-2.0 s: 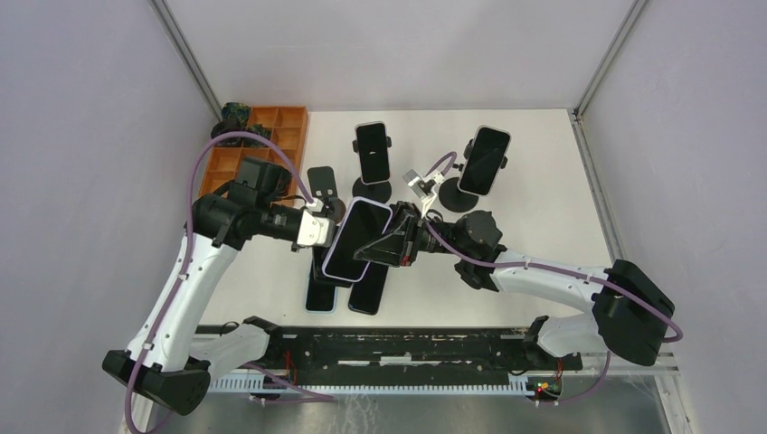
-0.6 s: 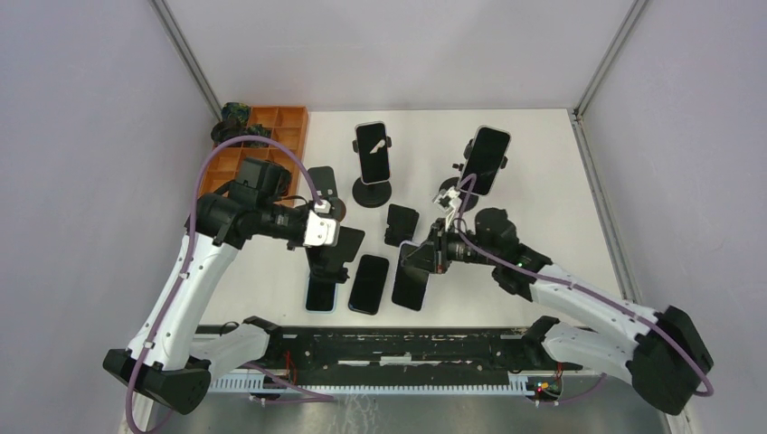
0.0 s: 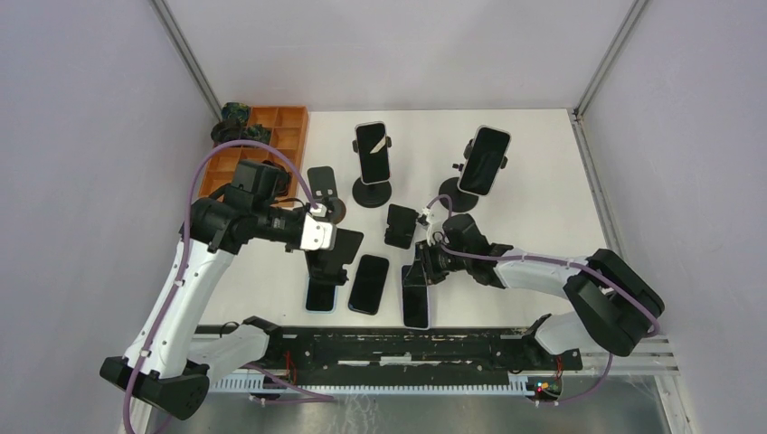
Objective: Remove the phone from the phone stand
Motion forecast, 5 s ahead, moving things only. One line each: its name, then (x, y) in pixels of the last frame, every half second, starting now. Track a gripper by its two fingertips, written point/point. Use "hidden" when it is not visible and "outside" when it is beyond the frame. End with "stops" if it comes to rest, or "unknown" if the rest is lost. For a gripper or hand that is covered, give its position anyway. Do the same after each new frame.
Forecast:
black folding phone stand: (336, 257) (336, 257) (336, 257) (336, 257) (336, 259) (348, 258) (374, 252) (401, 246) (428, 246) (447, 248) (448, 247)
robot's left gripper: (339, 236)/(339, 239) (340, 236)/(340, 239) (340, 237)/(340, 239) (340, 237)/(340, 239) (344, 241)/(343, 244) (345, 241)/(344, 244) (348, 239)/(347, 242) (347, 214)/(340, 256) (342, 199)/(342, 241) (340, 190)/(348, 228) (341, 174)/(358, 202)
robot's right gripper: (404, 281)/(408, 279) (404, 265)/(428, 258) (415, 282)/(439, 273) (394, 295)/(416, 284) (379, 264)/(393, 246) (356, 258)/(355, 247) (348, 264)/(346, 257) (370, 255)/(370, 255) (433, 250)/(433, 250) (445, 245)/(445, 245) (442, 242)/(462, 229)

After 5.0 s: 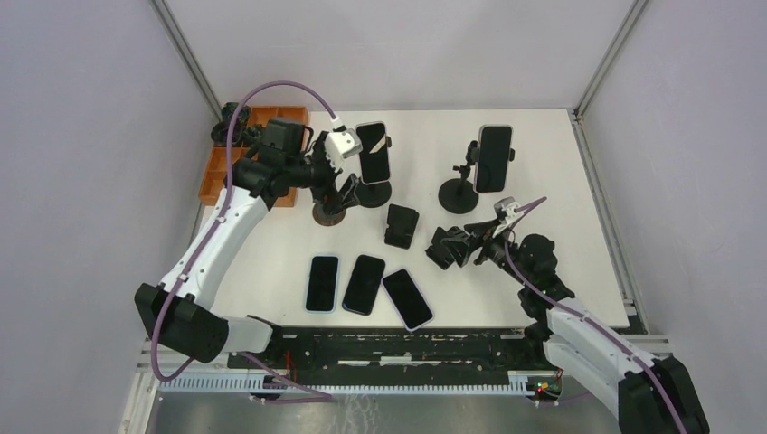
black phone with silver edge: (373, 152) (373, 152) (373, 153) (370, 154) (362, 156) (365, 153) (369, 152) (363, 177) (355, 201) (349, 217) (339, 227)
black round-base clamp stand: (372, 174) (372, 174) (372, 174) (370, 174) (366, 175) (363, 176) (360, 181) (353, 205) (346, 229) (338, 243) (331, 238)
robot's left gripper: (341, 173)/(358, 201) (314, 153)/(337, 170) (304, 156)/(328, 174) (312, 166)/(332, 187) (312, 171)/(331, 191) (316, 172)/(333, 193) (326, 169)/(339, 194) (348, 189)/(352, 218) (352, 192)/(350, 223) (356, 201)/(351, 233) (352, 223)/(351, 228)
robot's right gripper: (442, 240)/(462, 227) (384, 197)/(406, 174) (360, 131)/(386, 113) (358, 143)/(374, 129) (362, 139)/(363, 138) (371, 134)/(373, 134) (382, 127)/(383, 127) (368, 143)/(368, 143) (363, 169)/(362, 168) (357, 184)/(356, 183) (342, 197)/(342, 195)

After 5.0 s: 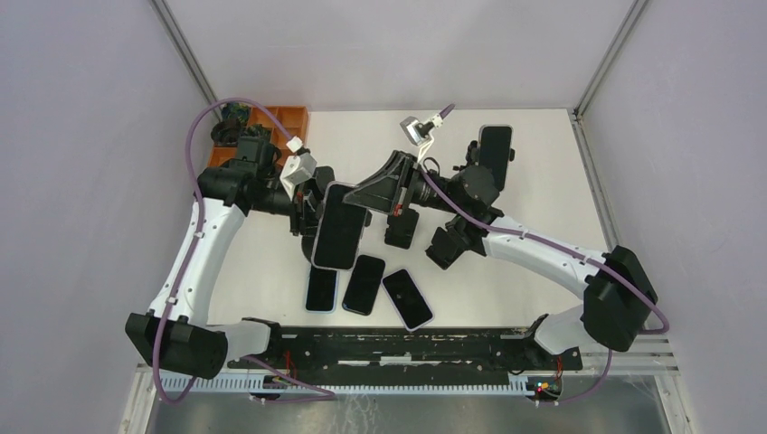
black phone with silver edge: (339, 227) (337, 238) (337, 243) (343, 249) (351, 240) (352, 236) (352, 237) (353, 230) (374, 200) (405, 188) (445, 284)
black round-base clamp stand: (331, 237) (328, 247) (326, 249) (329, 252) (331, 252) (327, 252) (324, 252) (324, 249) (320, 253) stops
robot's left gripper: (352, 223)/(350, 230) (350, 230)/(349, 235) (348, 233)/(347, 238) (350, 239)/(349, 244) (352, 242)/(350, 248) (348, 246)/(347, 252) (343, 250)/(342, 256) (346, 244)/(344, 250) (347, 243)/(346, 249) (342, 248)/(341, 254) (344, 242)/(343, 248)
robot's right gripper: (343, 195)/(342, 194) (344, 217)/(342, 206) (343, 224)/(343, 220) (347, 221)/(347, 219) (358, 217)/(358, 214) (367, 208)/(366, 206) (357, 227)/(355, 216) (351, 226)/(350, 223) (373, 198)/(372, 195) (403, 183)/(404, 181) (442, 282)/(444, 280)

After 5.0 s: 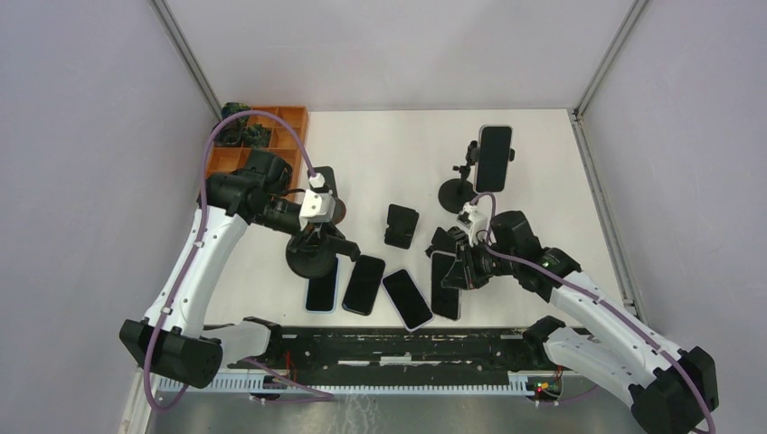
phone with lavender case: (407, 300) (406, 299) (400, 299) (400, 299) (400, 299) (400, 299) (399, 297) (395, 294) stops
black phone with silver edge: (446, 285) (446, 298) (439, 304) (436, 302) (435, 301) (435, 301) (434, 300) (430, 297) stops
robot's left gripper: (344, 242)/(343, 248) (344, 242)/(343, 248) (345, 241)/(344, 247) (345, 240)/(344, 247) (345, 238)/(344, 245) (346, 233)/(346, 239) (347, 232)/(346, 238) (347, 231)/(346, 237) (348, 228)/(347, 234) stops
robot's right gripper: (443, 282)/(445, 281) (443, 296)/(446, 295) (436, 301)/(438, 301) (440, 280)/(462, 277) (453, 302)/(465, 298) (452, 326)/(458, 324) (455, 335)/(461, 333) (441, 331)/(444, 330) (430, 300)/(440, 298) (400, 263)/(417, 250) (343, 247)/(354, 229)

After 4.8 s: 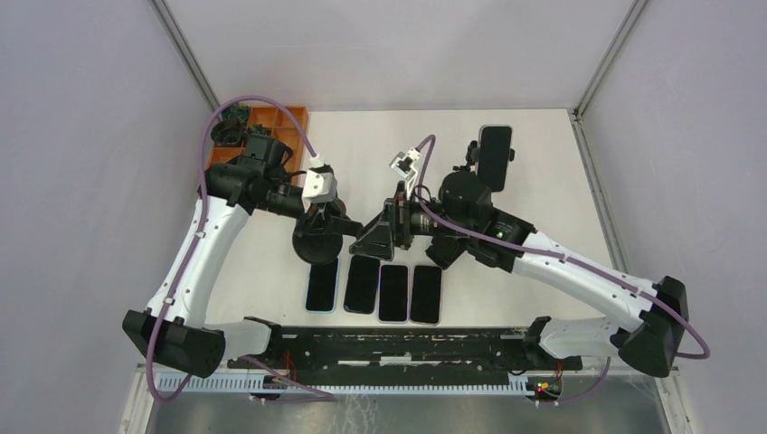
black round-base clamp stand: (324, 239) (325, 237) (339, 229) (354, 220) (363, 190) (373, 172) (373, 163) stops
robot's left gripper: (350, 224)/(349, 230) (351, 224)/(350, 230) (350, 230)/(349, 236) (348, 202)/(346, 239) (333, 173)/(344, 207) (325, 172)/(340, 205) (324, 173)/(340, 205) (320, 163)/(342, 190) (317, 152)/(342, 177) (324, 160)/(346, 187) (326, 164)/(346, 192)
robot's right gripper: (351, 247)/(364, 230) (339, 248)/(343, 239) (339, 244)/(340, 241) (356, 211)/(359, 209) (355, 165)/(360, 164) (362, 152)/(367, 151) (363, 142)/(368, 141) (358, 129)/(380, 121) (425, 106)/(454, 92) (503, 149)/(534, 150) (489, 143)/(508, 142)

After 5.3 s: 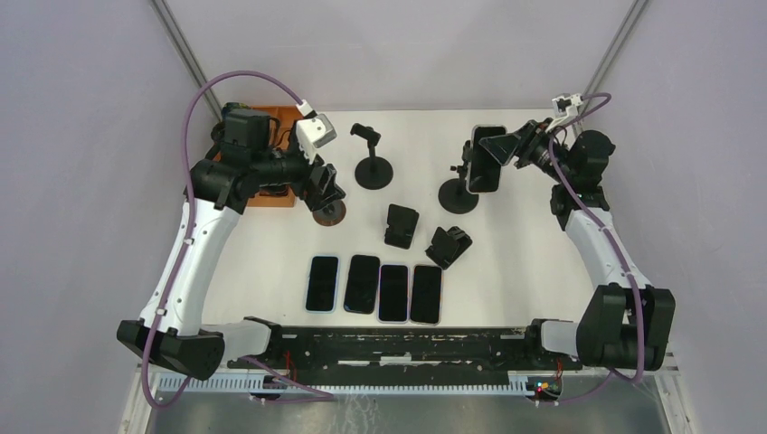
black phone with grey edge: (485, 158) (478, 155) (471, 152) (465, 145) (465, 134) (465, 122) (420, 166) (410, 181) (400, 196) (393, 204) (389, 205)
black round-base clamp stand: (465, 181) (464, 182) (464, 182) (461, 176) (456, 166) (447, 154) (399, 203) (386, 212) (373, 222) (367, 225) (366, 224)
robot's left gripper: (325, 163)/(345, 193) (326, 162)/(347, 187) (332, 168)/(353, 190) (339, 164)/(359, 185) (357, 168)/(372, 194) (374, 162)/(382, 193) (398, 156)/(399, 195) (401, 170)/(400, 196) (396, 186)/(395, 204) (391, 196)/(389, 215) (390, 195)/(388, 214)
robot's right gripper: (481, 140)/(495, 138) (475, 142)/(477, 141) (475, 136)/(477, 136) (473, 119)/(475, 119) (477, 112)/(478, 112) (478, 99)/(479, 99) (429, 138)/(428, 137) (403, 156)/(402, 154) (397, 160)/(395, 156) (397, 180)/(396, 167) (396, 181)/(396, 179)

